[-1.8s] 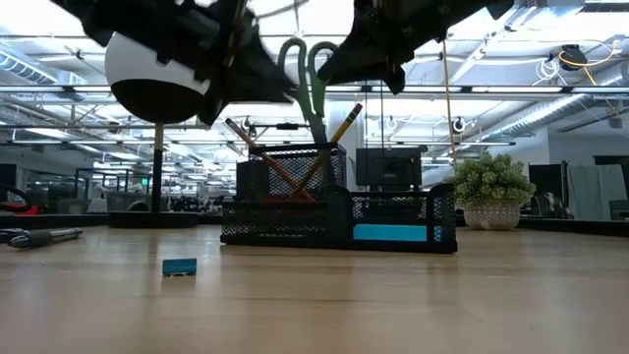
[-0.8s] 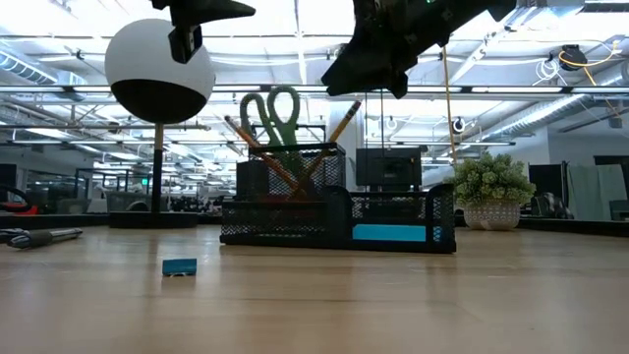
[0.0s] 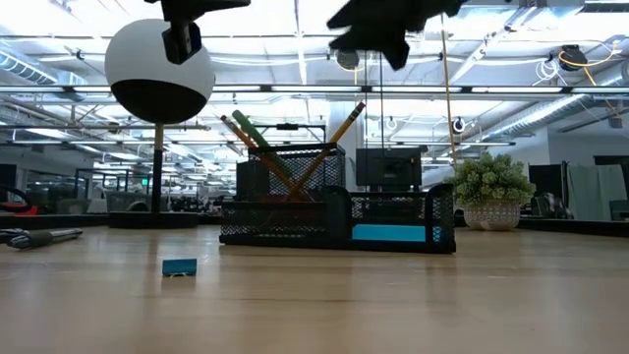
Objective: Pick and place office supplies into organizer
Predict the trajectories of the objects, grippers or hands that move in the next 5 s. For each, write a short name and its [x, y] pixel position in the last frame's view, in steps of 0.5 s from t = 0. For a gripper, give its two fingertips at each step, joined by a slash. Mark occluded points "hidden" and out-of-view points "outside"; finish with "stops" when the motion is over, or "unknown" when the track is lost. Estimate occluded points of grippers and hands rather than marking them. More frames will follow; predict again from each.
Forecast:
black and silver pen: [14, 235] [14, 235] [14, 235] [14, 235] [14, 235] [14, 235] [14, 235] [15, 235] [17, 233] [20, 230] [24, 226]
robot's left gripper: outside outside [104, 22]/[118, 5] outside outside/[6, 153] outside outside outside outside outside outside
robot's right gripper: [330, 30]/[332, 47] outside outside stops

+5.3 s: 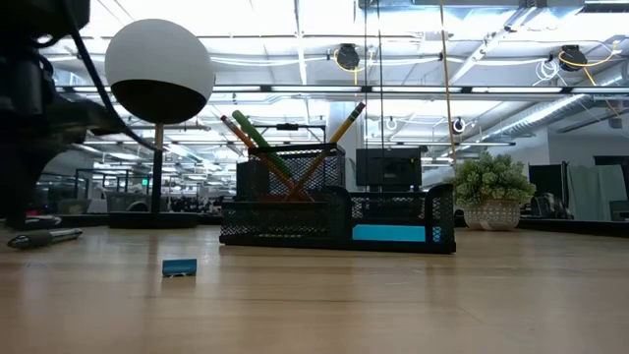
black and silver pen: [26, 223] [36, 174] [104, 94] [185, 41] [239, 46] [286, 57] [308, 98] [320, 125] [319, 130] [309, 156] [303, 171]
robot's left gripper: [6, 227]/[7, 227] [56, 175]/[57, 175] [145, 105]/[145, 105] [217, 20]/[217, 15] [257, 23]/[258, 17] [298, 39]/[299, 35] [318, 93]/[319, 92] [327, 119]/[328, 117] [326, 121]/[328, 118] [325, 128]/[330, 119] [328, 97]/[336, 84]

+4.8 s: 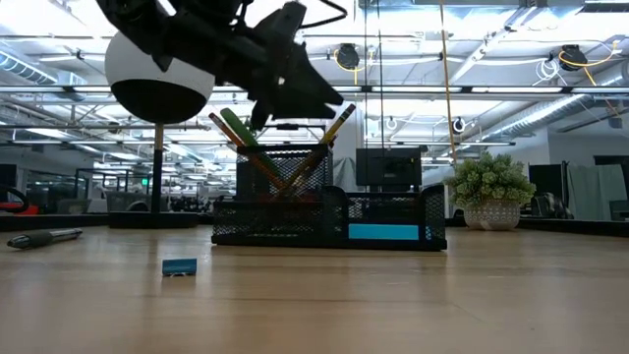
robot's left gripper: [336, 112]/[343, 101] [279, 59]/[288, 42] [147, 75]/[164, 61] [76, 108]/[103, 103] [66, 142]/[94, 141] [41, 167]/[74, 169] [19, 223]/[61, 220] [0, 215]/[77, 212] [23, 229]/[90, 227] [35, 240]/[98, 238] [40, 240]/[94, 238]

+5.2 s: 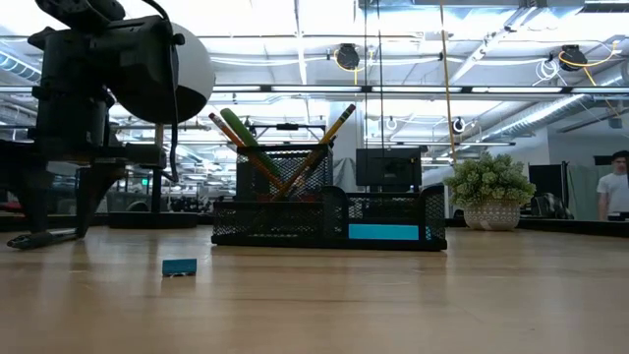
black pen with rubber grip: [45, 238] [41, 238] [47, 238] [52, 238] [57, 238] [59, 238] [60, 239] [53, 240] stops
robot's left gripper: [47, 240]/[83, 239] [67, 239]/[73, 238] [70, 238]/[73, 238] [82, 233]/[84, 233] [84, 230]/[85, 230] [85, 230]/[87, 230] [80, 233]/[89, 232] [69, 241]/[88, 240] [66, 243]/[79, 242] [72, 243]/[73, 243] [78, 233]/[79, 233]

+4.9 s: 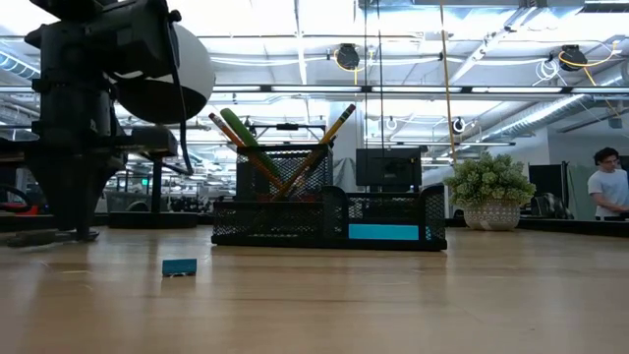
black pen with rubber grip: [49, 238] [49, 240] [52, 240] [53, 240] [53, 240] [52, 240] [51, 235] [67, 213] [84, 190] [109, 156] [144, 108]
robot's left gripper: [76, 235]/[77, 235] [77, 232]/[78, 231] [68, 231]/[72, 230] [43, 231]/[76, 225] [39, 249]/[75, 243] [31, 250]/[51, 247] [38, 249]/[41, 249] [55, 239]/[56, 239] [81, 208]/[83, 207] [118, 161]/[122, 159] [149, 113]/[153, 111]

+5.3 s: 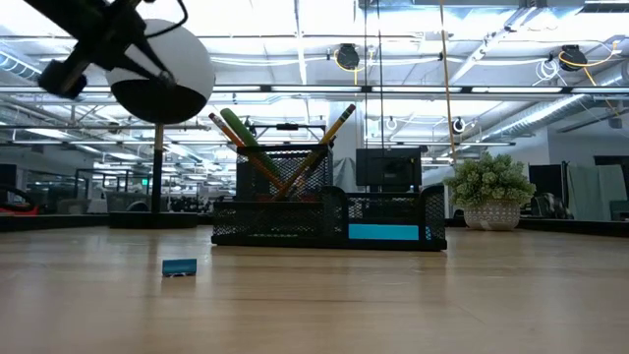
black pen with rubber grip: [165, 80] [205, 34] [243, 31] [280, 38] [302, 67] [317, 111] [313, 134] [312, 136] [312, 136] [307, 164] [307, 164]
robot's left gripper: [171, 82]/[174, 78] [212, 29]/[213, 25] [250, 35]/[251, 31] [283, 42]/[284, 39] [304, 70]/[305, 67] [318, 114]/[320, 112] [311, 140]/[312, 138] [311, 142]/[313, 140] [311, 143]/[314, 139] [308, 141]/[315, 131] [299, 97]/[305, 83]

